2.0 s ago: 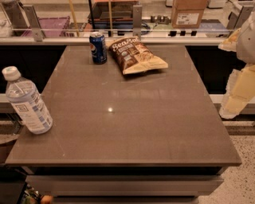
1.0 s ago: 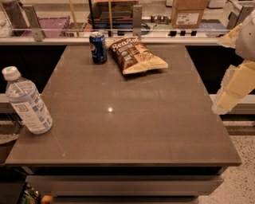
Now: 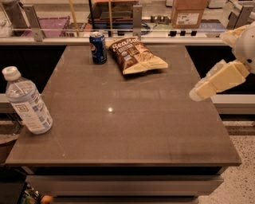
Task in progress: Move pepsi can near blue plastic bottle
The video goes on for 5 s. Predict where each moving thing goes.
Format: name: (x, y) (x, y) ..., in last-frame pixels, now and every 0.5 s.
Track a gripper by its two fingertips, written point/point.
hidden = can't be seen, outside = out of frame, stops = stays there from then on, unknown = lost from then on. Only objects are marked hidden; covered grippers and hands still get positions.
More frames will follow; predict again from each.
robot gripper with yellow fingers: (192, 96)/(220, 36) (174, 86)/(213, 32) (160, 76)/(205, 29) (151, 68)/(198, 27) (146, 62)/(193, 25) (140, 54)/(186, 21) (131, 45)/(175, 16) (119, 43)/(159, 17) (108, 42)/(146, 19) (97, 41)/(133, 20) (91, 41)/(124, 22)

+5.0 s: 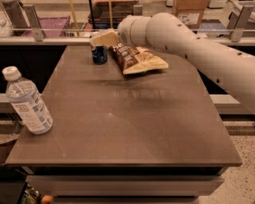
blue Pepsi can: (98, 48) (98, 48) (98, 48) (98, 48) (96, 48) (95, 49) (96, 48) (96, 48) (98, 48) (105, 43) (118, 29)
robot gripper with yellow fingers: (91, 41)/(124, 22) (88, 43)/(120, 25) (84, 46)/(114, 27) (79, 47)/(109, 28) (80, 46)/(101, 32) (83, 44)/(96, 36) (86, 44)/(98, 37) (86, 44)/(98, 37) (88, 44)/(100, 37) (94, 39)/(106, 31) (105, 24)/(119, 16)

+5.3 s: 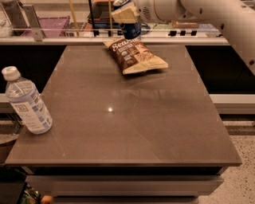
blue Pepsi can: (127, 19) (133, 18) (137, 23) (136, 33) (125, 48) (108, 62) (92, 72) (81, 82) (76, 91) (72, 100) (69, 105)
robot gripper with yellow fingers: (113, 15)/(127, 6) (119, 14)/(132, 3) (122, 20)/(135, 6) (121, 31)/(134, 14) (108, 47)/(123, 26) (91, 59)/(107, 41) (75, 71)/(91, 52) (63, 81)/(79, 62) (58, 90)/(75, 72) (54, 100)/(70, 81) (50, 106)/(67, 87)

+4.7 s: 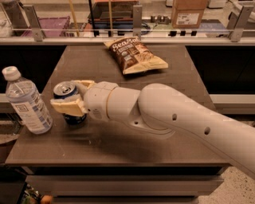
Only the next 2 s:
blue Pepsi can: (71, 103) (68, 107) (65, 110) stops
robot gripper with yellow fingers: (52, 103)/(69, 84) (49, 107)/(66, 88) (46, 111)/(63, 92) (45, 111)/(63, 92) (44, 111)/(64, 90)

